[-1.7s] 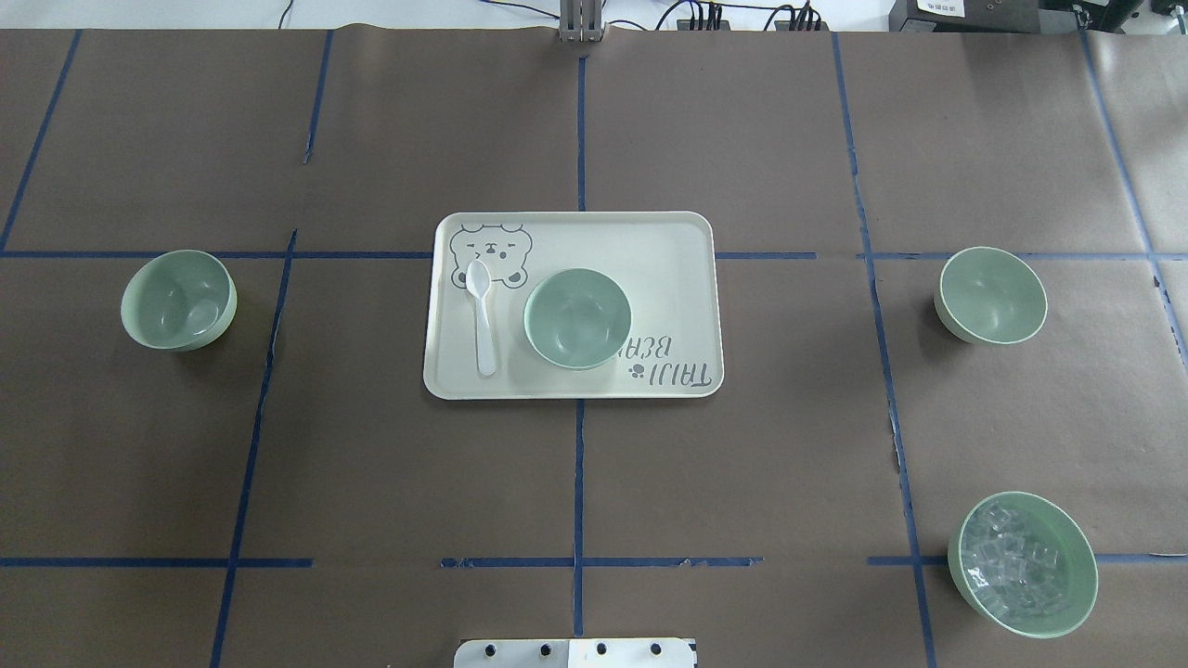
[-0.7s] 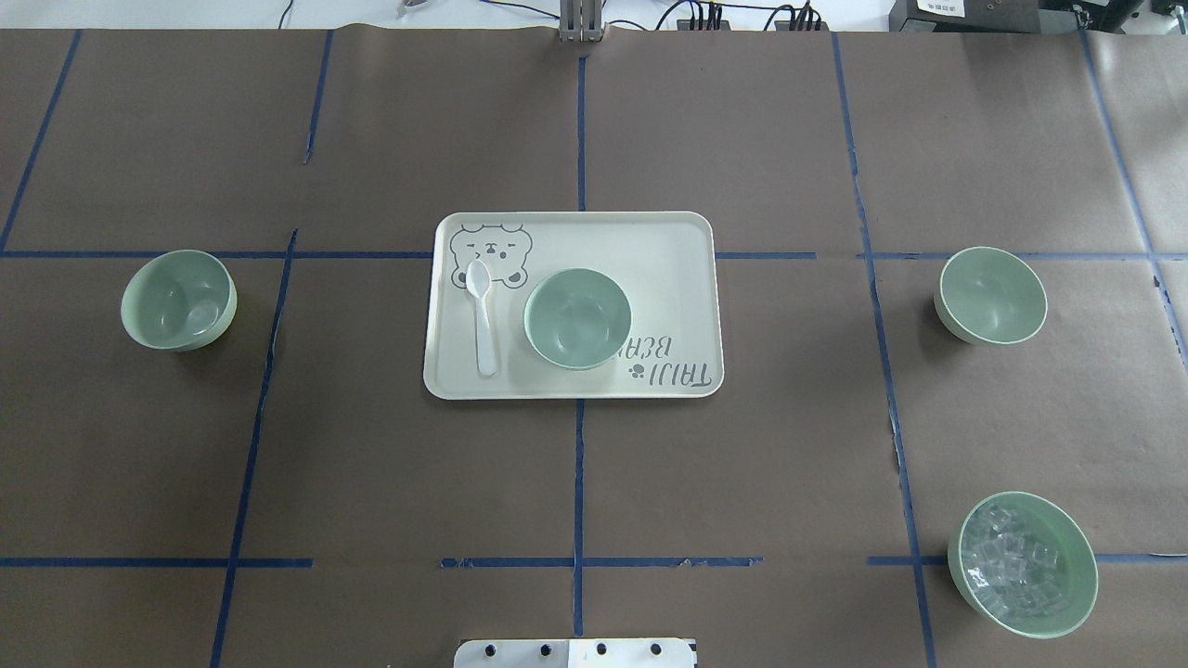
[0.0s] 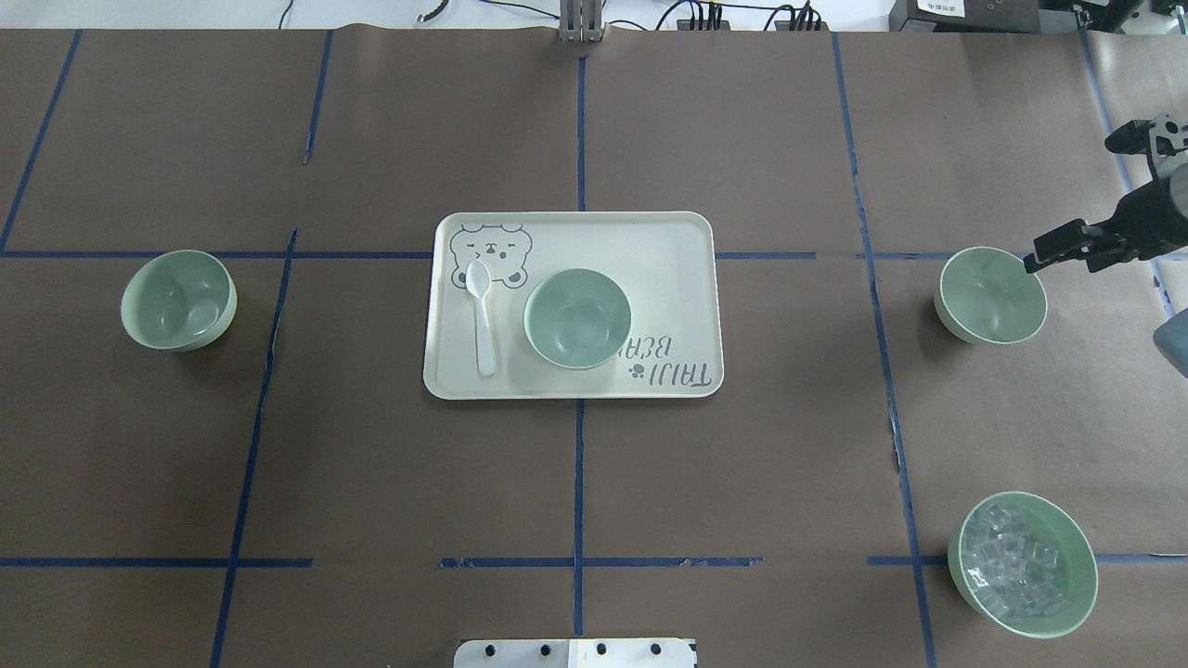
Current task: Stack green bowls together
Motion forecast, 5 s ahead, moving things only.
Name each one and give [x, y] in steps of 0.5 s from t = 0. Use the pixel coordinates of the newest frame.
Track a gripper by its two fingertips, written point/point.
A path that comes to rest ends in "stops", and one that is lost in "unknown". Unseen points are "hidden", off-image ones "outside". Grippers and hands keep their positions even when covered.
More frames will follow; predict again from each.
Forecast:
empty green bowl: [989, 295] [978, 288] [967, 282] [834, 275] [626, 281] [565, 298] [566, 304] [572, 311] stops
robot's left gripper: outside outside outside outside outside outside outside outside outside outside [34, 292]/[103, 296]
robot's right gripper: [1031, 266]/[1090, 266] [1004, 285]/[1055, 287] [1017, 295]/[1024, 295] [897, 277]/[899, 278] [652, 301]/[655, 302] [614, 318]/[617, 319] [616, 322]/[619, 324] [619, 323]/[622, 324] [600, 315]/[641, 328] [650, 269]/[718, 296] [750, 262]/[819, 284]

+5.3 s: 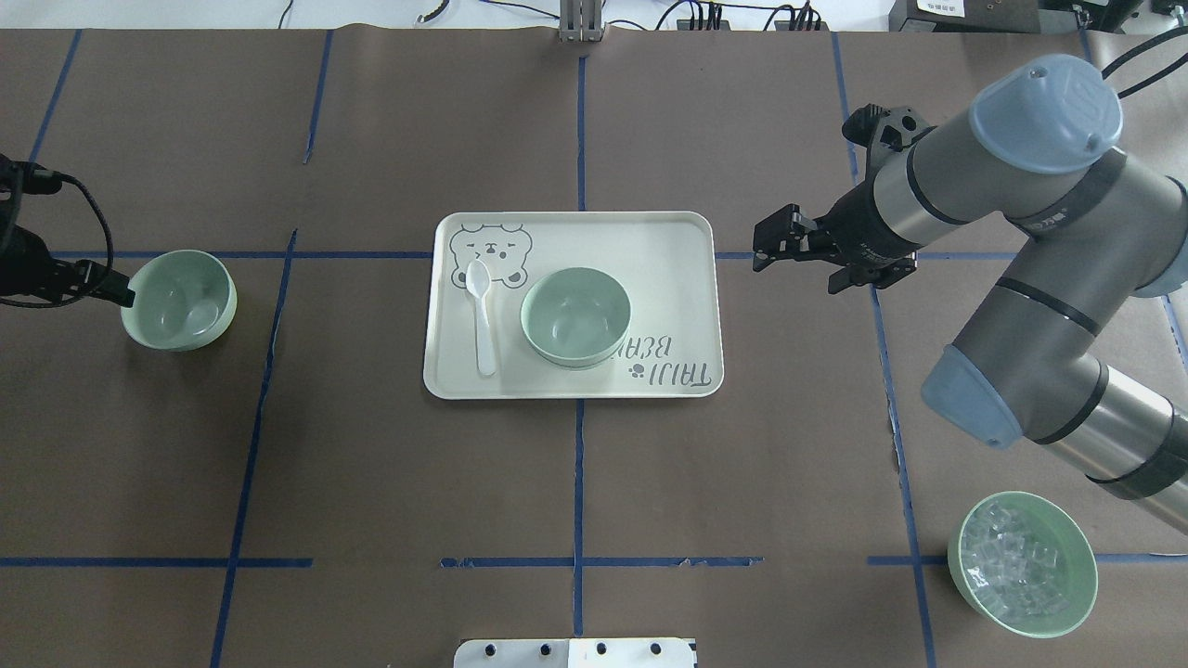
empty green bowl: [180, 301] [180, 301] [210, 296] [329, 286] [472, 274] [575, 270] [579, 287] [582, 299] [578, 306] stops
robot's left gripper: [63, 295]/[129, 300] [92, 296]/[151, 301] [156, 304]/[161, 304] [323, 251]/[326, 250] [507, 281]/[511, 279] [522, 289]/[525, 287] [530, 309]/[533, 308] [532, 315]/[535, 314] [508, 316]/[552, 301] [420, 286]/[492, 272] [124, 179]/[193, 194]
robot's right gripper: [758, 265]/[826, 285] [758, 265]/[827, 285] [757, 264]/[826, 285] [811, 253]/[880, 273] [900, 245]/[969, 255] [905, 245]/[974, 255] [904, 246]/[973, 256] [904, 247]/[972, 257] [904, 247]/[973, 257] [943, 220]/[1011, 232] [1100, 177]/[1166, 179]

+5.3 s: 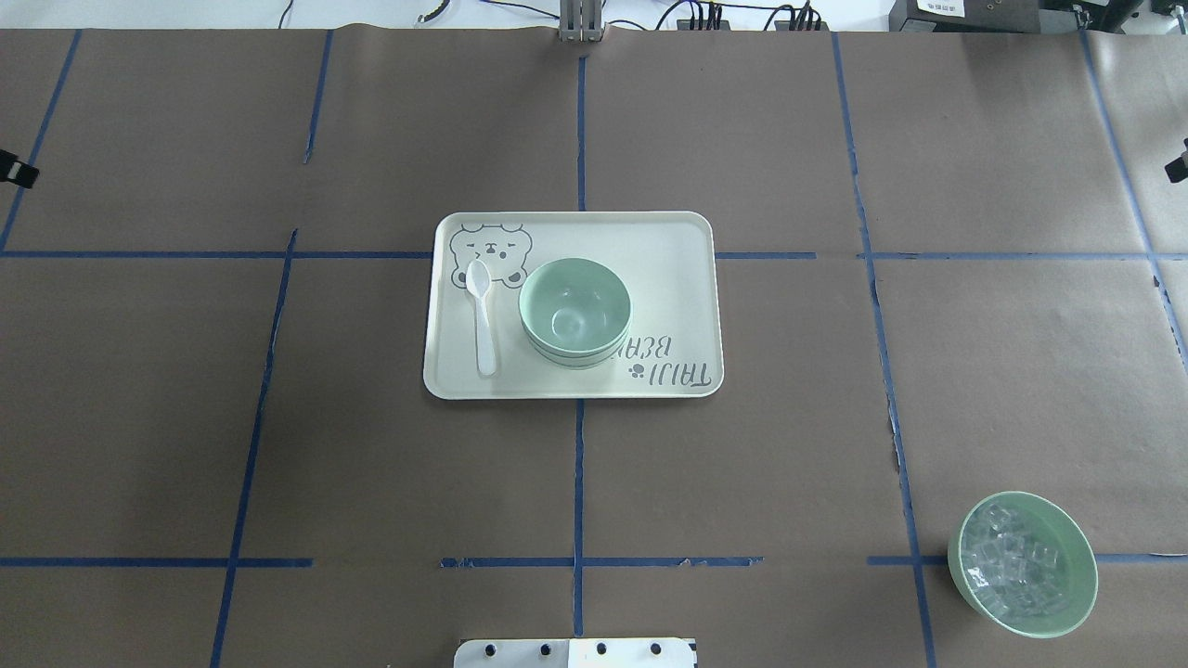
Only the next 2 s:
robot's left gripper: outside/[29, 179] outside outside outside outside
robot's right gripper: [1174, 177]/outside outside outside outside outside

